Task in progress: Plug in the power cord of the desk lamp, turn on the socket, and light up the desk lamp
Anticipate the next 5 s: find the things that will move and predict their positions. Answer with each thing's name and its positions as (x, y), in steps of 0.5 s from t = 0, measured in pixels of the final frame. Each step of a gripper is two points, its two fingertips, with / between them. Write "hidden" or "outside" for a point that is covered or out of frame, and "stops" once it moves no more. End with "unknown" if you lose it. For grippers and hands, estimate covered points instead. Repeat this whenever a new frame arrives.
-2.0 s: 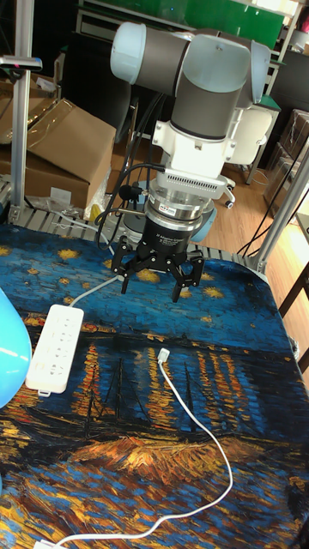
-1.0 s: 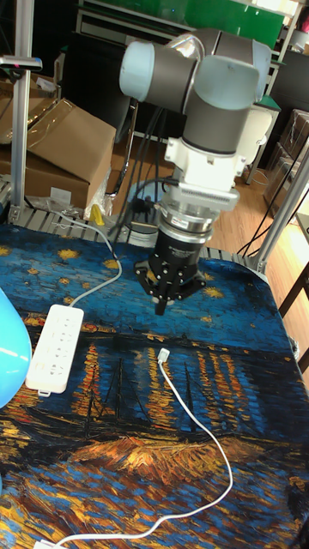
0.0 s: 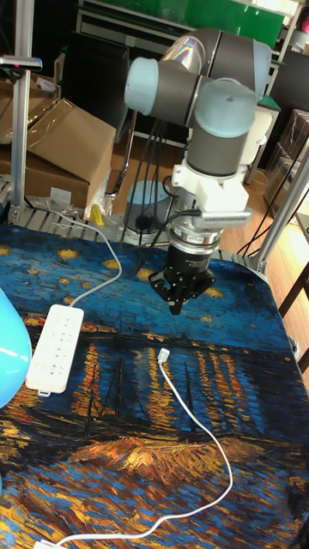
black two-finger gripper: (173, 314)/(178, 314) (164, 317)/(168, 317) (154, 316)/(158, 316) (149, 309)/(153, 309) (145, 302)/(148, 303) (141, 302)/(145, 303) (144, 304)/(148, 305) (154, 311)/(157, 311) (156, 337)/(170, 339) (156, 359)/(177, 361) (155, 367)/(176, 369)

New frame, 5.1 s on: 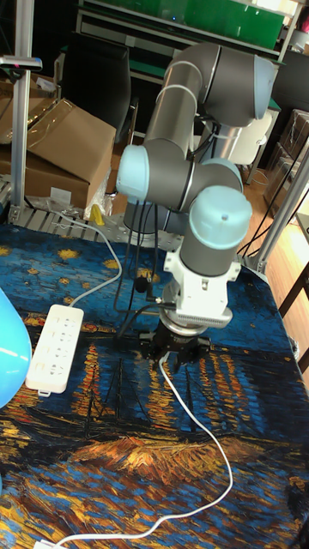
black two-finger gripper: (155, 368)/(176, 371) (152, 364)/(172, 367) (152, 361)/(172, 364) (154, 362)/(172, 365) (154, 361)/(171, 364) (154, 361)/(169, 364) stops

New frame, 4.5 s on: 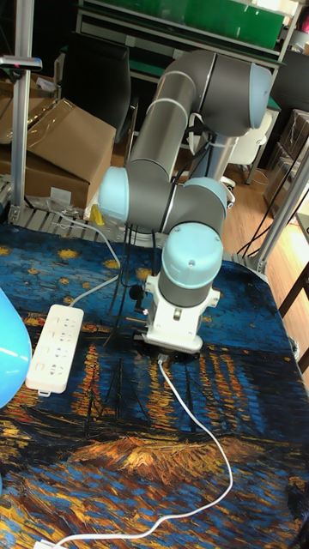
white power plug: (163, 356) (163, 356) (163, 356) (163, 356) (163, 357) hidden hidden hidden hidden (161, 354) (135, 350)
black two-finger gripper: (156, 360)/(169, 362) (156, 359)/(169, 362) (157, 359)/(170, 361) (157, 358)/(170, 360) (156, 357)/(168, 360) (157, 358)/(168, 360) (157, 358)/(168, 360) (158, 357)/(169, 359) (159, 355)/(171, 357) (156, 353)/(167, 355) (129, 350)/(141, 353)

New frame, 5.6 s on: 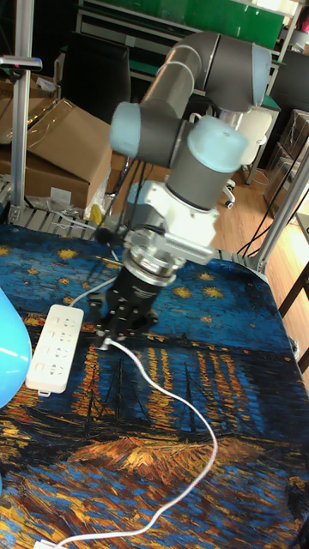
white power plug: (105, 344) (87, 344) (69, 343) (60, 340) (57, 340) (54, 343) (51, 345) (52, 347) (55, 349) (58, 351) (59, 351)
black two-finger gripper: (98, 346)/(109, 349) (80, 346)/(91, 349) (62, 346)/(73, 349) (53, 344)/(65, 346) (50, 343)/(62, 346) (47, 346)/(59, 349) (44, 348)/(56, 351) (45, 351)/(57, 354) (48, 353)/(60, 356) (52, 355)/(63, 358) (52, 355)/(63, 358)

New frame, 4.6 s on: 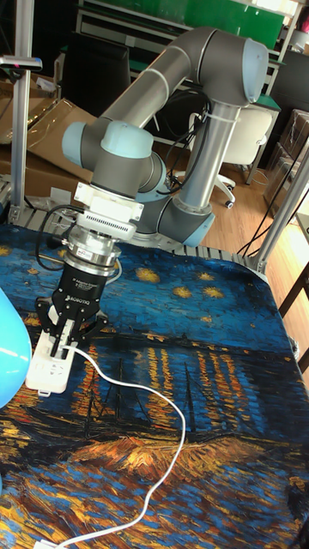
white power plug: (59, 352) (59, 351) (56, 355) (54, 360) (54, 361) (55, 363) stops
black two-finger gripper: (53, 356)/(64, 358) (52, 355)/(63, 358) (50, 359)/(61, 362) (47, 363)/(58, 366) (47, 365)/(59, 368) (48, 366)/(59, 369) (48, 368)/(59, 371) stops

